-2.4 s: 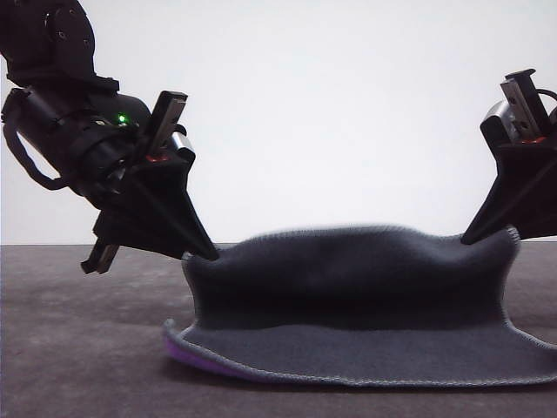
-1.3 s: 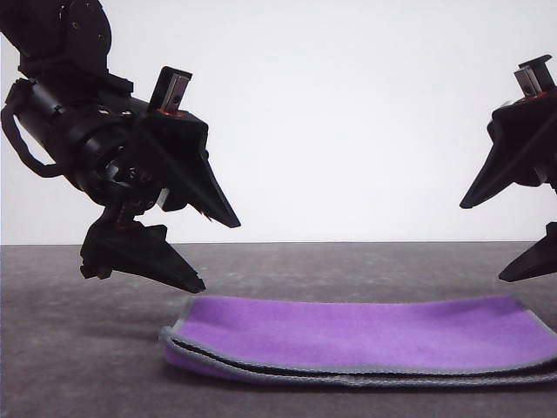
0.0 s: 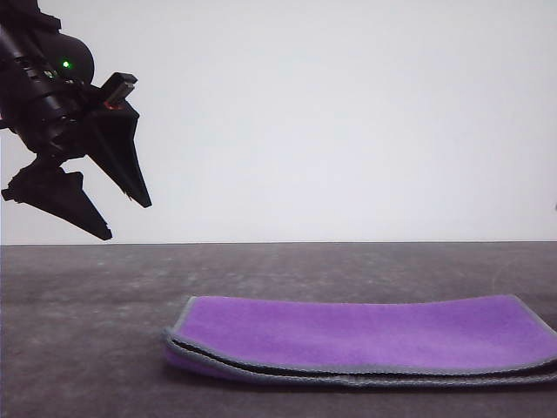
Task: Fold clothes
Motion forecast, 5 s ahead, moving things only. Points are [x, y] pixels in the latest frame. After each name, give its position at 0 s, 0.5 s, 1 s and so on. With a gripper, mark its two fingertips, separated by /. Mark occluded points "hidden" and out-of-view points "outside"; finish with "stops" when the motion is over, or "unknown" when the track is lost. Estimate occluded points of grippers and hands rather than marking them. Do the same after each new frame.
purple and grey cloth: [359, 341] [359, 341] [364, 339] [332, 331] [290, 319] [272, 323] [266, 331] stops
robot's left gripper: [115, 235]/[140, 213] [117, 234]/[142, 212] [117, 234]/[142, 212] [117, 234]/[142, 212] [117, 234]/[142, 212] [117, 234]/[142, 212] [117, 234]/[142, 212] [91, 235]/[117, 214] [69, 241]/[96, 225] [71, 239]/[71, 238] [72, 238]/[74, 237]
robot's right gripper: outside [515, 286]/outside [515, 324]/[515, 324] [409, 263]/[409, 263] [257, 260]/[257, 260] [214, 264]/[215, 266] [189, 214]/[213, 265] [313, 134]/[334, 173] [518, 201]/[555, 210] [537, 206]/[538, 206] [531, 199]/[532, 199]

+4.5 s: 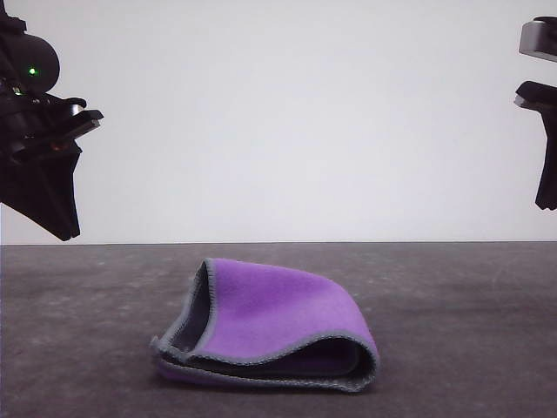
robot's left gripper: [71, 239]/[71, 238] [72, 238]/[74, 237] [8, 233]/[10, 233] outside outside outside stops
robot's right gripper: [537, 206]/[538, 206] [531, 199]/[532, 199] [531, 199]/[532, 199] [531, 198]/[532, 199] [531, 199]/[532, 199] [530, 198]/[531, 198] [530, 197]/[531, 197] [555, 141]/[555, 141] outside outside outside

